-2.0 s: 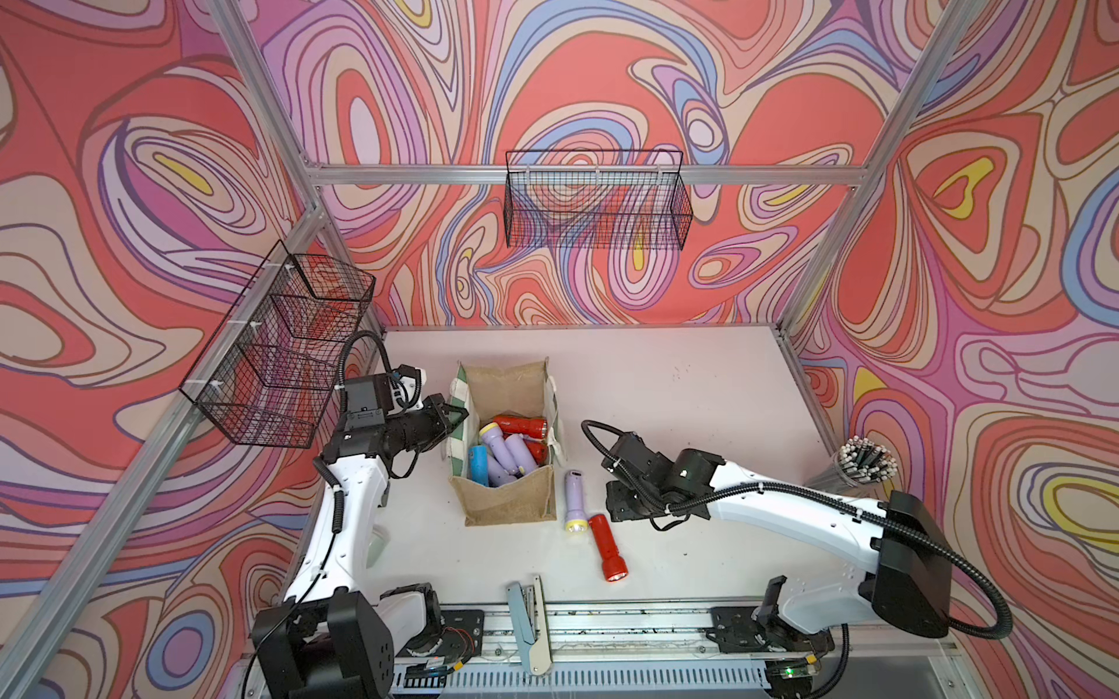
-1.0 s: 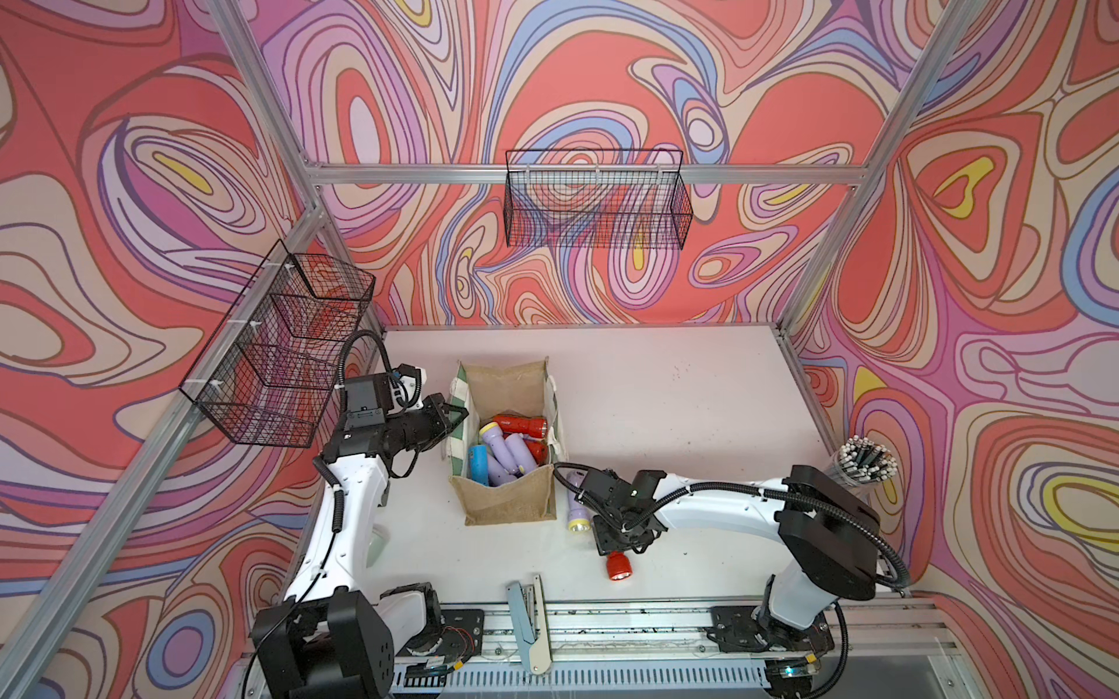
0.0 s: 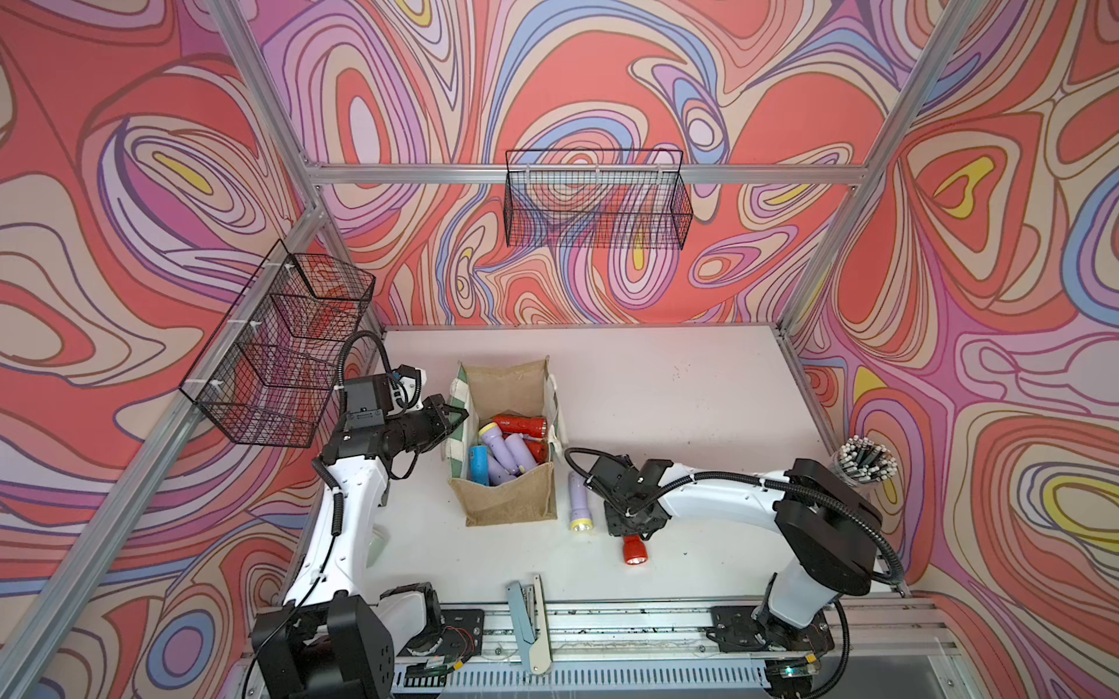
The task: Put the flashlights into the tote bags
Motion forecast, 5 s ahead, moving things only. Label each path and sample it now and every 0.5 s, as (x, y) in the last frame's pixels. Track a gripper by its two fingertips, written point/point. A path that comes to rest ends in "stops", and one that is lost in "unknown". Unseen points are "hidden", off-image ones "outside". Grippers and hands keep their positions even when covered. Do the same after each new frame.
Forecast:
red flashlight: (629, 531) (650, 472) (627, 402) (580, 372) (521, 389) (498, 420) (510, 436) (527, 444) stops
robot's right gripper: (620, 525)/(635, 523) (655, 481)/(671, 481) (621, 372)/(637, 373) (563, 344)/(576, 344) (496, 373)/(509, 371) (479, 413)/(492, 411) (506, 438)/(520, 435) (524, 445)/(539, 442) (513, 448)/(536, 443) (517, 425)/(543, 416) (540, 391)/(570, 380)

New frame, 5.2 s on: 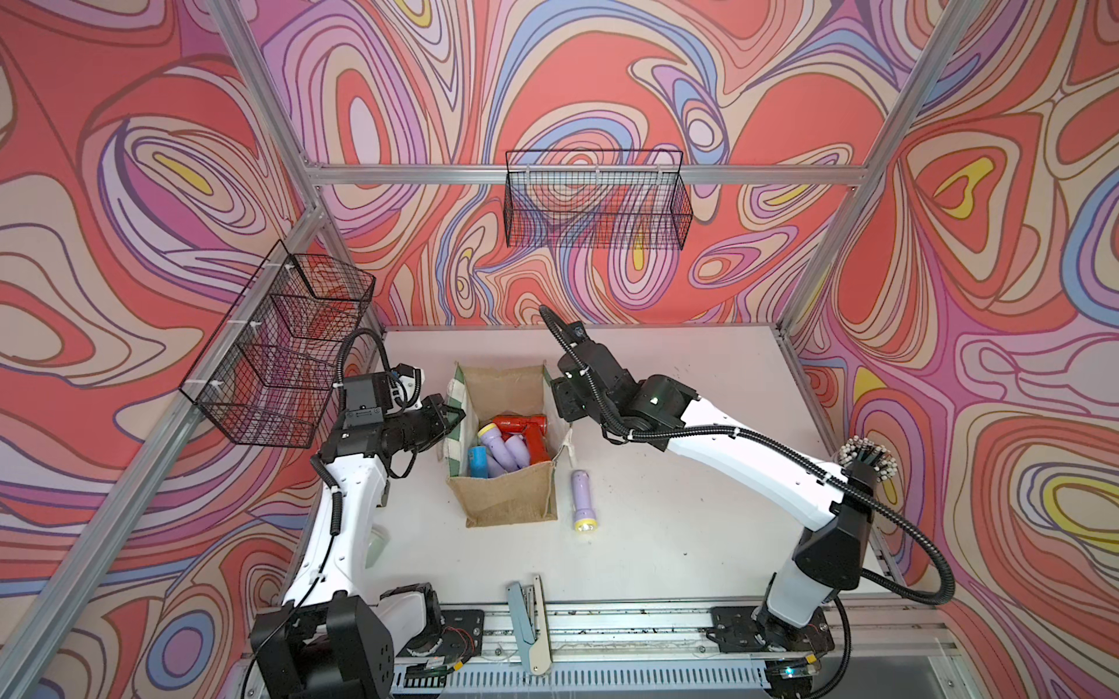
purple flashlight with yellow rim: (582, 500) (582, 500) (582, 500) (582, 500) (582, 500) (582, 500) (584, 499) (590, 498) (596, 496) (610, 493) (629, 472)
robot's right gripper: (556, 385)/(587, 375) (590, 384)/(628, 377) (626, 412)/(660, 414) (608, 444)/(635, 448) (588, 473)/(612, 477) (571, 484)/(596, 485) (572, 495)/(598, 492) (583, 493)/(603, 489) (586, 488)/(608, 485) (593, 485)/(607, 484) (628, 468)/(642, 469)

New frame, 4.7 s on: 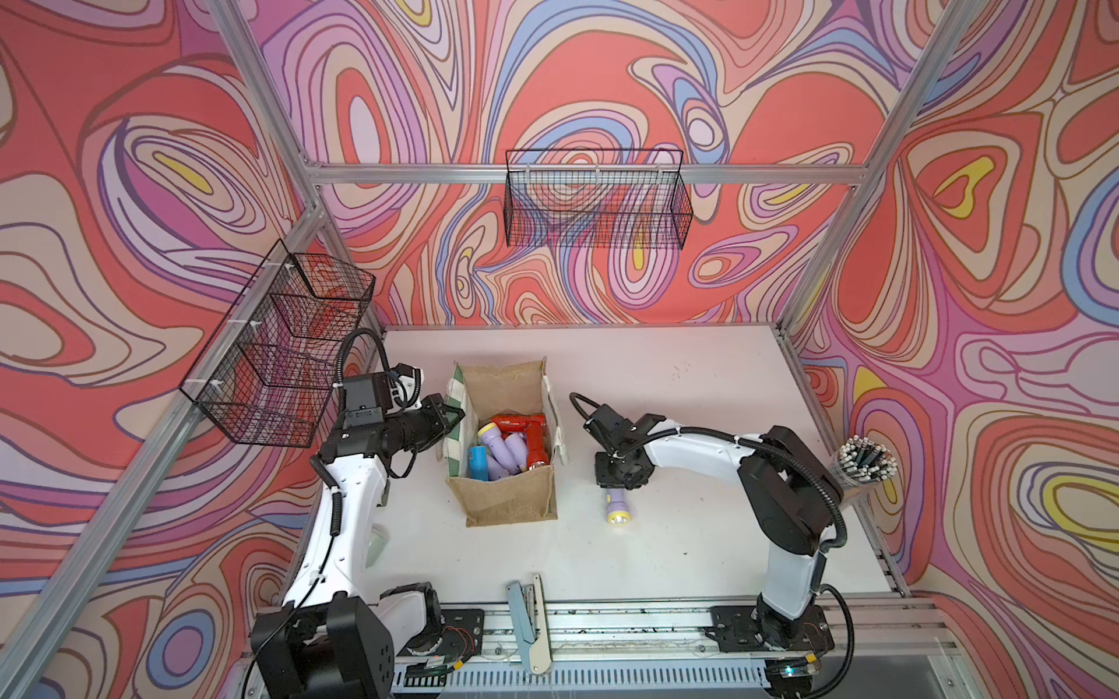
purple flashlight with yellow rim: (615, 491) (642, 456) (605, 421) (551, 408) (504, 412) (504, 431) (511, 445) stops
robot's right gripper: (606, 482)/(620, 482) (631, 442)/(646, 442) (619, 374)/(634, 376) (537, 361)/(551, 360) (484, 396)/(498, 393) (487, 415)/(501, 414) (500, 436)/(515, 434) (498, 436)/(518, 433) (495, 417)/(521, 409) (536, 377)/(571, 365) (548, 403)/(554, 401)

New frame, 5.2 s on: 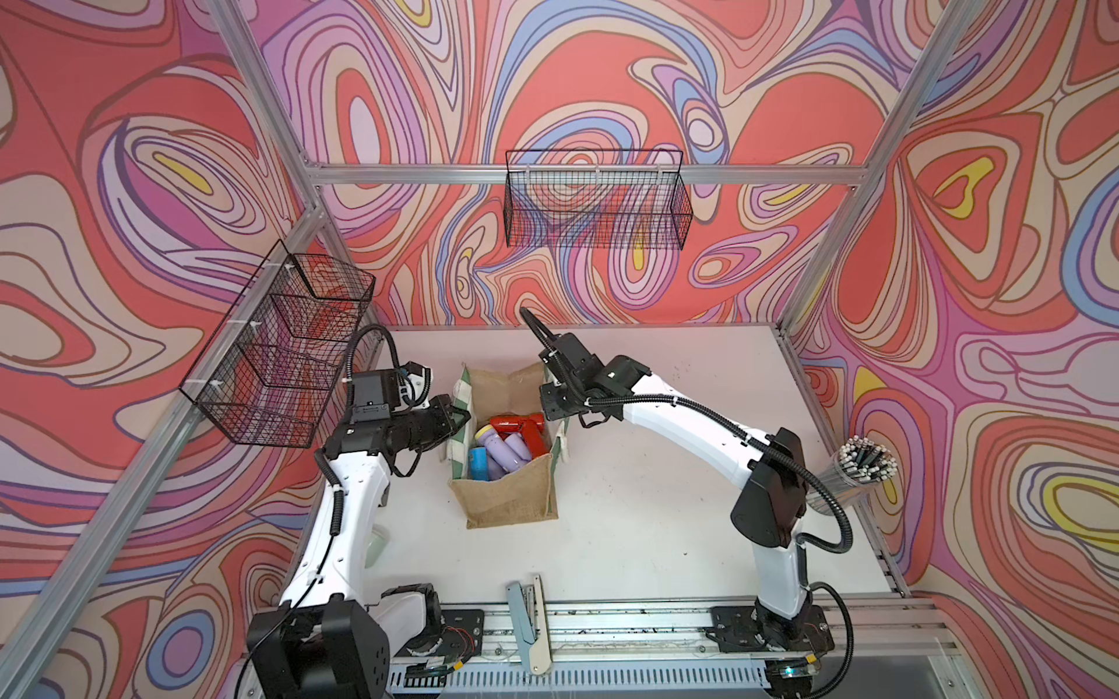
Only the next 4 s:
brown tote bag: (507, 446) (572, 425) (592, 413) stops
red flashlight: (535, 442) (592, 423) (616, 413) stops
purple flashlight with yellow rim: (518, 449) (577, 429) (601, 418) stops
robot's left gripper: (469, 416)/(469, 416) (549, 395)/(550, 394) (558, 380)/(558, 380) (546, 362)/(564, 357) (466, 359)/(498, 347) (435, 416)/(476, 407) (427, 429)/(467, 422) stops
robot's right gripper: (553, 400)/(553, 400) (616, 376)/(616, 376) (625, 371)/(625, 371) (618, 361)/(644, 362) (695, 330)/(725, 343) (715, 392)/(743, 406) (719, 400)/(750, 410) (701, 417)/(737, 418) (704, 403)/(741, 405)

